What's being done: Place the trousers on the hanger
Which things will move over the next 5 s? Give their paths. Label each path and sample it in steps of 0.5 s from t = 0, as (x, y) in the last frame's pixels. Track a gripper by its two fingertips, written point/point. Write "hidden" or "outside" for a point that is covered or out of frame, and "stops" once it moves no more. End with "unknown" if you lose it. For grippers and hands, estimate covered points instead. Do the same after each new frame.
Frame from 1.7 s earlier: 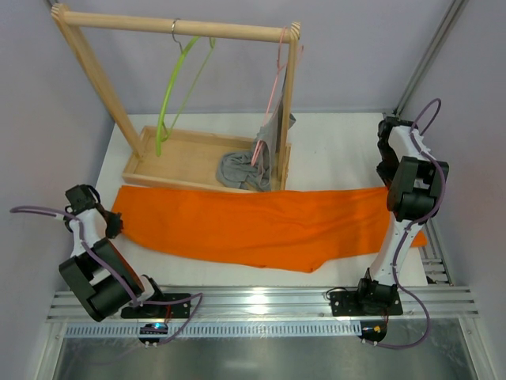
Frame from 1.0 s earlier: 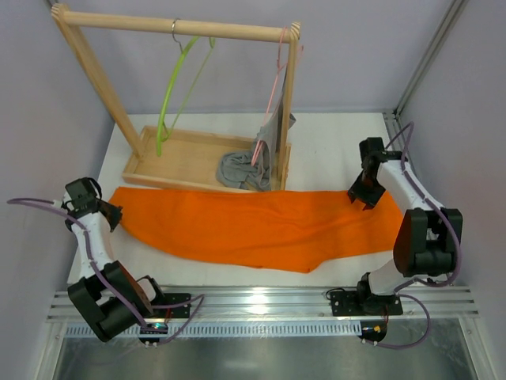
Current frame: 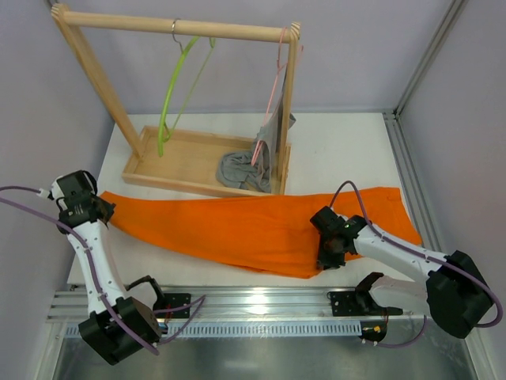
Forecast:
orange trousers: (273, 230) (269, 231) (267, 231) (272, 232) (276, 234) (279, 234) (280, 235) (281, 235) (284, 238) (286, 240) (291, 242)
robot's left gripper: (106, 216)/(106, 216) (104, 211)/(104, 211) (126, 184)/(126, 184) (165, 193)/(165, 193) (197, 218)/(197, 218) (219, 246)/(224, 245) (213, 232)/(226, 229) (190, 218)/(203, 211) (174, 214)/(186, 204) (171, 221)/(184, 209) (170, 230)/(181, 217)
robot's right gripper: (319, 267)/(323, 268) (307, 249)/(314, 251) (282, 228)/(291, 229) (287, 216)/(301, 220) (292, 222)/(306, 226) (329, 205)/(343, 214) (367, 202)/(381, 219) (392, 233)/(400, 251) (399, 246)/(403, 261) (406, 234)/(412, 250) (382, 231)/(389, 245)

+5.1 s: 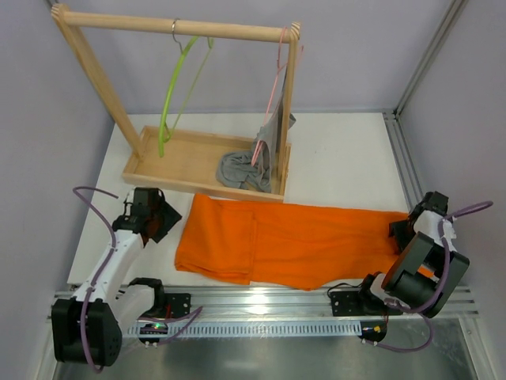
robot's left gripper: (167, 231)/(179, 218) (163, 217)/(176, 206) (195, 224)/(206, 219) (227, 250)/(237, 251) (240, 261)/(250, 263) (247, 262)/(253, 263) (249, 265)/(253, 266) (248, 267)/(248, 267) (246, 265)/(252, 266) (246, 268)/(251, 270) (248, 270)/(248, 270)
robot's right gripper: (391, 238)/(397, 253) (357, 198)/(370, 211) (273, 234)/(280, 235) (274, 232)/(280, 234) (282, 236)/(289, 238) (284, 239)/(291, 241) stops

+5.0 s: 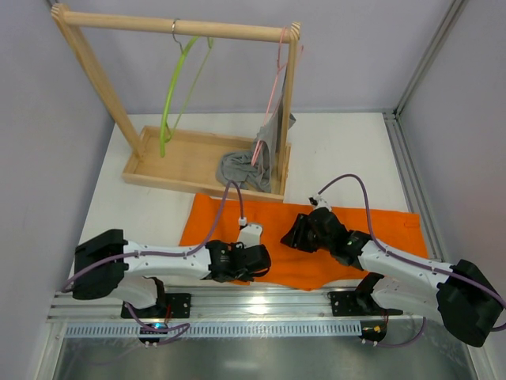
orange trousers: (293, 243) (293, 243) (293, 243) (293, 243) (298, 243) (306, 244) (315, 244) (316, 244) (313, 244) (293, 245) (289, 245)
robot's left gripper: (248, 270)/(248, 270) (246, 272)/(246, 272) (248, 277)/(248, 277) (245, 279)/(245, 279) (245, 272)/(251, 273) (236, 235)/(253, 236) (217, 238)/(235, 236) (219, 245)/(237, 241) (227, 244)/(227, 244) (198, 243)/(198, 243) (188, 234)/(200, 230)
robot's right gripper: (282, 241)/(289, 242) (267, 237)/(281, 242) (255, 245)/(268, 249) (243, 245)/(257, 248) (250, 247)/(250, 247) (299, 228)/(299, 228) (342, 231)/(342, 231) (340, 229)/(340, 229) (326, 231)/(327, 231) (300, 233)/(314, 237) (293, 229)/(309, 236)

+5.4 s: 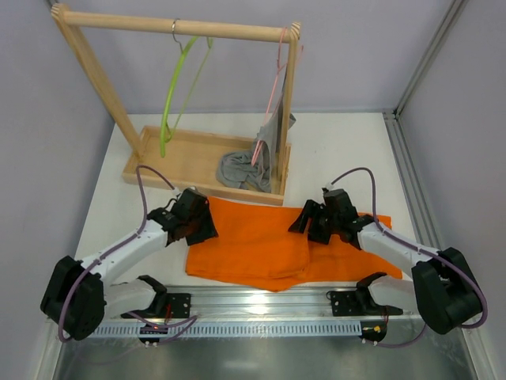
robot's left gripper: (205, 239)/(217, 235) (206, 245)/(218, 241) (206, 245)/(218, 241) (207, 245)/(219, 240) (208, 244)/(220, 239) (209, 243)/(221, 238) (223, 240)/(237, 240) (275, 255)/(287, 264) (303, 254)/(315, 266) (299, 258)/(311, 270) (299, 260)/(310, 274)
robot's right gripper: (290, 230)/(304, 237) (294, 196)/(309, 198) (303, 231)/(317, 236) (297, 241)/(310, 247) (282, 226)/(291, 229) (291, 226)/(304, 229) (312, 214)/(321, 219) (319, 212)/(325, 216) (316, 220)/(320, 224) stops

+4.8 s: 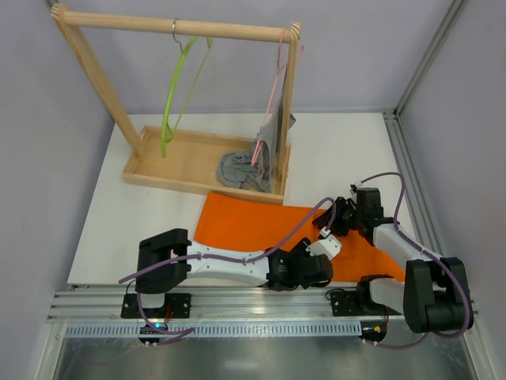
robot's left gripper: (299, 259)/(310, 271) (301, 260)/(314, 275) (301, 264)/(301, 264) (285, 247)/(285, 247) (277, 238)/(277, 238) (277, 237)/(277, 237) (276, 237)/(276, 237) (275, 241)/(284, 244) (269, 243)/(282, 248) (237, 229)/(254, 231) (188, 226)/(206, 219)
robot's right gripper: (314, 222)/(318, 226) (313, 222)/(318, 226) (313, 221)/(319, 225) (313, 220)/(318, 224) (314, 220)/(318, 224) (309, 222)/(313, 226) (311, 220)/(311, 220) (316, 211)/(316, 211) (321, 201)/(329, 207) (314, 227)/(324, 233) (300, 239)/(303, 240)

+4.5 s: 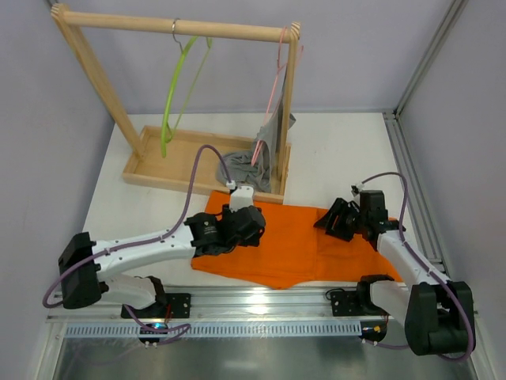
orange trousers: (293, 243) (286, 243) (279, 243) (272, 243) (286, 242) (296, 242) (291, 242) (280, 242) (269, 242) stops
green hanger: (181, 89) (185, 89) (188, 89) (192, 89) (191, 89) (181, 88) (178, 88) (180, 88) (182, 89) (189, 87) (195, 86)
robot's left gripper: (241, 231)/(257, 233) (188, 225)/(207, 218) (200, 231)/(200, 231) (162, 228)/(178, 217) (177, 221)/(195, 212) (196, 231)/(214, 224) (211, 230)/(228, 223) (218, 227)/(218, 227) (182, 229)/(189, 226) (177, 223)/(192, 216) (180, 218)/(195, 212)
robot's right gripper: (315, 225)/(325, 231) (301, 239)/(303, 240) (300, 238)/(300, 239) (283, 234)/(284, 234) (333, 230)/(334, 231) (357, 234)/(358, 235) (369, 235)/(370, 236) (352, 235)/(353, 235) (337, 231)/(342, 234) (330, 226)/(345, 232) (344, 210)/(359, 217)

